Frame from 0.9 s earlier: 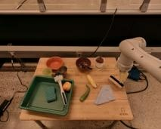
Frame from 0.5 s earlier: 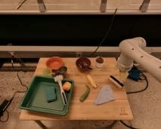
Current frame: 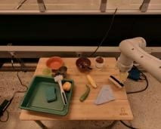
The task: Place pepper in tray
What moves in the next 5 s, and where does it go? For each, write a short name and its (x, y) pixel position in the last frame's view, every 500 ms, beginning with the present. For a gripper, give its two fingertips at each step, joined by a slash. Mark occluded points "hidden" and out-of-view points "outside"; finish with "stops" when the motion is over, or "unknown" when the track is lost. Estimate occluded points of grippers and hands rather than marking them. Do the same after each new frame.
green pepper: (85, 94) (85, 94) (85, 94) (85, 94) (85, 94) (85, 94) (85, 94) (85, 94) (85, 94) (87, 95) (83, 97)
robot's right gripper: (120, 83)/(114, 71) (120, 83)/(114, 71) (120, 83)/(114, 71) (120, 84)/(113, 72) (108, 89)/(100, 77) (99, 93)/(90, 83) (95, 98)/(85, 89) (93, 100)/(82, 92) (91, 100)/(81, 94) (87, 98)/(85, 97) (83, 99)/(82, 98)

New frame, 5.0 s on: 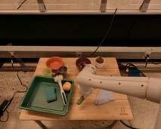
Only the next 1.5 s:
green pepper: (83, 97) (75, 102) (65, 102) (56, 102)
robot's right gripper: (83, 99)/(82, 98) (75, 104)/(74, 103) (64, 104)/(63, 103) (58, 106)/(50, 103)

